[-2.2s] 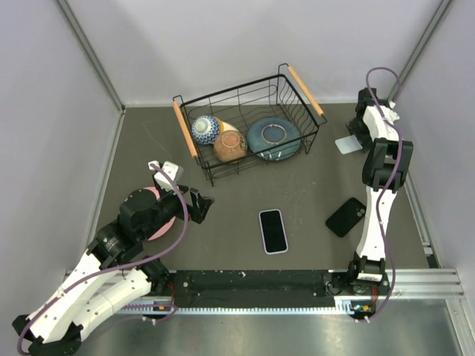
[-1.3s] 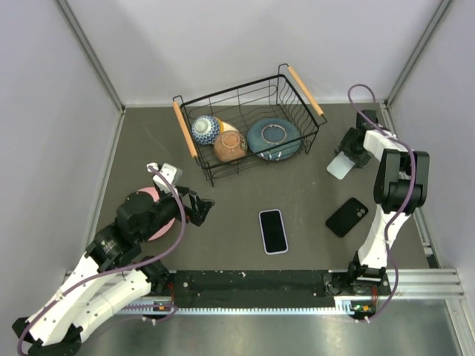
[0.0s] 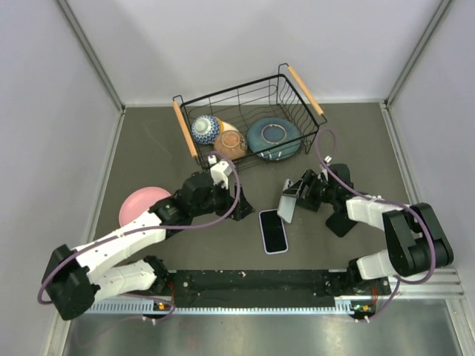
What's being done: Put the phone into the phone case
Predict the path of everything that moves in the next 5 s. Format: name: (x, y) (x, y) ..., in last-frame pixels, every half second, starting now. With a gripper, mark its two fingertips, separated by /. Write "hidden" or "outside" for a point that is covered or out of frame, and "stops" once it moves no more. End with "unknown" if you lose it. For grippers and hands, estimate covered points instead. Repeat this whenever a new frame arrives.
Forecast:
light blue phone: (287, 200) (280, 205) (275, 207) (273, 206) (258, 200) (233, 192) (222, 192) (210, 192) (200, 193) (190, 194) (186, 196)
black phone case: (347, 217) (347, 217) (347, 217) (347, 217) (347, 217) (345, 216) (340, 213) (333, 209) (300, 215) (267, 222) (243, 228)
robot's left gripper: (239, 204)/(254, 209) (258, 201)/(271, 206) (262, 207)/(274, 211) (268, 212)/(268, 212) (256, 210)/(256, 210) (219, 202)/(219, 202) (211, 203)/(211, 203) (206, 204)/(206, 204) (193, 201)/(193, 201) (179, 203)/(179, 203) (186, 209)/(186, 209)
robot's right gripper: (284, 194)/(293, 202) (272, 197)/(281, 204) (272, 199)/(281, 207) (273, 198)/(283, 207) (298, 190)/(317, 203) (329, 207)/(341, 216) (335, 213)/(337, 214) (322, 208)/(322, 208) (269, 209)/(269, 209) (235, 231)/(235, 231) (226, 220)/(243, 220)

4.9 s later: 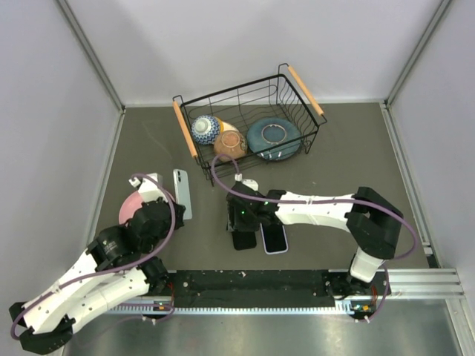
light blue phone: (183, 194) (196, 202) (208, 209) (211, 215) (214, 220) (222, 222) (233, 222) (248, 212) (247, 219) (245, 225) (243, 226)
robot's left gripper: (182, 207)/(182, 207) (197, 213)/(197, 213) (204, 219)/(204, 219) (206, 226)/(206, 226) (208, 229)/(212, 229) (219, 228)/(224, 228) (210, 223)/(218, 223) (212, 220)/(213, 220) (221, 226)/(221, 226) (227, 231)/(227, 231) (231, 231)/(231, 231)
robot's right gripper: (229, 229)/(240, 229) (212, 190)/(231, 193) (204, 199)/(223, 202) (205, 210)/(220, 213) (209, 217)/(217, 219) (218, 226)/(225, 227) (229, 226)/(230, 226) (246, 213)/(247, 213) (244, 225)/(244, 225) (241, 227)/(241, 227) (239, 228)/(239, 228)

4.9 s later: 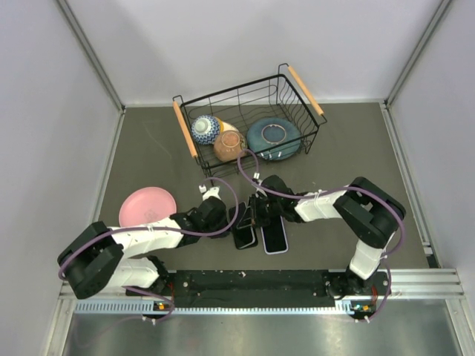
light blue phone: (243, 225) (243, 226) (244, 226) (244, 226) (243, 226) (239, 227) (238, 229) (236, 228) (235, 228) (233, 228) (231, 228)
black phone case: (243, 228) (244, 228) (244, 227) (244, 227) (243, 227) (239, 227) (238, 229) (236, 228) (235, 228) (233, 229) (231, 229)
robot's left gripper: (231, 231)/(231, 231) (231, 231)/(231, 231) (221, 227)/(228, 226) (219, 223)/(229, 221) (223, 227)/(231, 225) (229, 226)/(232, 225) (227, 231)/(231, 230) (224, 233)/(232, 232) (223, 235)/(232, 233) (222, 236)/(229, 235) (219, 238)/(227, 237)
robot's right gripper: (239, 228)/(239, 228) (238, 228)/(241, 228) (246, 225)/(255, 226) (249, 225)/(256, 225) (245, 227)/(253, 227) (241, 227)/(250, 228) (239, 226)/(246, 229) (235, 223)/(241, 225) (237, 224)/(239, 225) (233, 222)/(236, 224) (233, 222)/(235, 224)

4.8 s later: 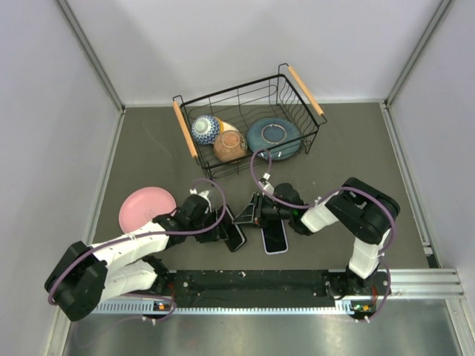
light blue phone: (231, 228) (231, 228) (231, 229) (232, 228) (236, 221) (240, 216) (239, 218) (243, 225) (245, 234) stops
black phone case: (231, 229) (231, 229) (231, 229) (232, 229) (236, 222) (240, 217) (239, 219) (243, 225) (245, 234) stops
robot's left gripper: (220, 238)/(227, 237) (218, 239)/(226, 237) (217, 238)/(225, 236) (217, 237)/(225, 236) (217, 236)/(227, 235) (224, 220)/(235, 219) (233, 219)/(238, 220) (239, 223)/(239, 223) (243, 233)/(243, 234) stops
robot's right gripper: (233, 222)/(234, 223) (232, 223)/(235, 224) (231, 227)/(234, 229) (236, 228)/(237, 229) (241, 228)/(241, 228) (250, 218)/(250, 218) (248, 223)/(248, 223) (251, 224)/(251, 220) (252, 210)/(256, 204) (252, 214)/(255, 207) (253, 213)/(253, 213)

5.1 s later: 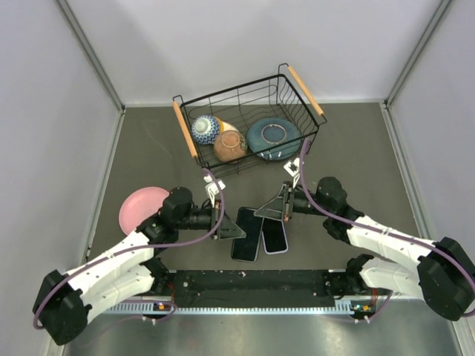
light blue phone: (246, 234) (246, 226) (244, 217) (242, 214) (243, 211) (246, 221) (264, 213) (286, 208) (296, 218) (302, 227) (306, 231)
black phone case: (246, 234) (246, 226) (244, 217) (242, 214) (243, 211) (246, 221) (264, 213) (286, 208) (296, 218) (302, 227) (306, 231)
robot's left gripper: (245, 233)/(245, 233) (244, 225)/(244, 226) (242, 216)/(242, 216) (239, 212)/(240, 212) (240, 210)/(241, 210) (244, 219)/(244, 220) (242, 219)/(245, 220) (225, 211)/(241, 216) (215, 206)/(233, 211) (213, 206)/(231, 211) (210, 206)/(229, 211)
robot's right gripper: (255, 212)/(255, 212) (255, 219)/(259, 215) (254, 226)/(254, 224) (253, 228)/(253, 229) (254, 225)/(254, 226) (253, 218)/(254, 216) (253, 213)/(253, 213) (292, 202)/(292, 202) (305, 223)/(306, 224) (305, 223)/(311, 224) (306, 218)/(317, 220)

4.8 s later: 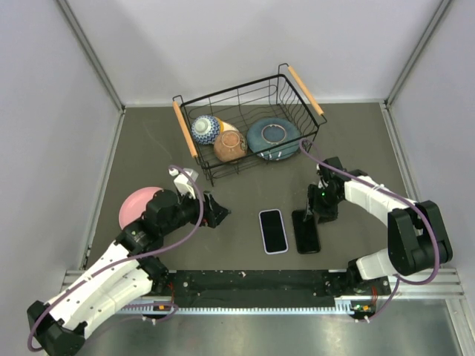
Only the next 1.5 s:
robot's left gripper: (211, 205)/(229, 210) (210, 206)/(228, 210) (208, 205)/(227, 209) (204, 193)/(223, 198)
robot's right gripper: (306, 219)/(318, 222) (306, 218)/(310, 219) (303, 223)/(307, 224) (295, 190)/(314, 190)

